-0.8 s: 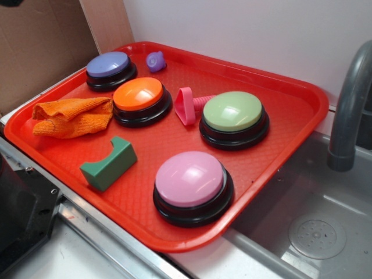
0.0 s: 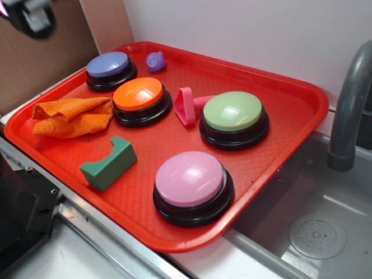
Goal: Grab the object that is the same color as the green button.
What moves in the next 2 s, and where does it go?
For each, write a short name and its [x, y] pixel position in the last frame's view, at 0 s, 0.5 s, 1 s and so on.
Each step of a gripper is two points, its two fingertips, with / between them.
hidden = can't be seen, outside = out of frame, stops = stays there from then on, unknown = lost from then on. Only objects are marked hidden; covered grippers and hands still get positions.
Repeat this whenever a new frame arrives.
green arch block: [109, 164] [109, 164] [109, 164] [109, 164] [105, 158]
robot's right gripper: [25, 20]/[49, 34] [78, 98]/[103, 118] [96, 144]/[122, 164] [107, 163]/[128, 180] [110, 167]/[122, 176]

